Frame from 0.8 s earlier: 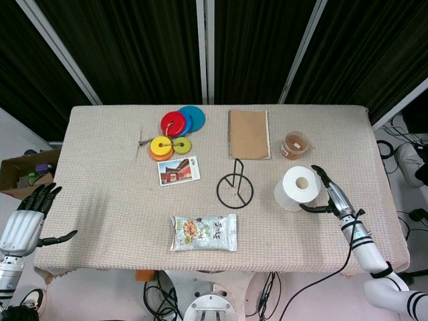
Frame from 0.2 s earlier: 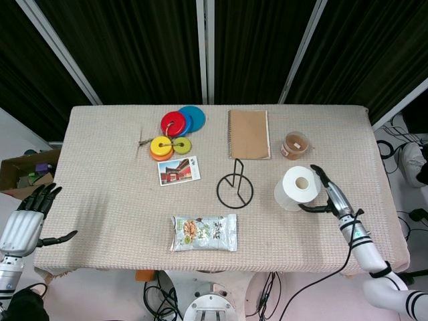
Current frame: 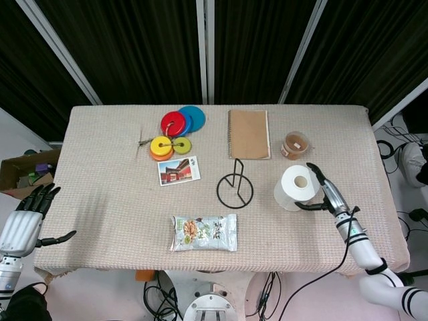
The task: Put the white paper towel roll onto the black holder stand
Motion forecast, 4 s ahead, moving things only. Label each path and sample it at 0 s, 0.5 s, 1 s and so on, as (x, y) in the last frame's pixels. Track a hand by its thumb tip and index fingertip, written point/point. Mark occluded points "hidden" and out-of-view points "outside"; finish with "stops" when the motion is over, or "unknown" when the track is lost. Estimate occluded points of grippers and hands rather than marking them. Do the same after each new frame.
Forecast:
white paper towel roll: (297, 188) (297, 185) (298, 174) (284, 155) (253, 150) (244, 160) (242, 173) (241, 181) (241, 181)
right robot hand: (295, 203)/(306, 163) (295, 198)/(305, 162) (297, 190)/(309, 150) (285, 180)/(298, 128) (253, 174)/(258, 120) (244, 178)/(246, 131) (260, 194)/(263, 143) (310, 218)/(315, 167) (365, 237)/(374, 193)

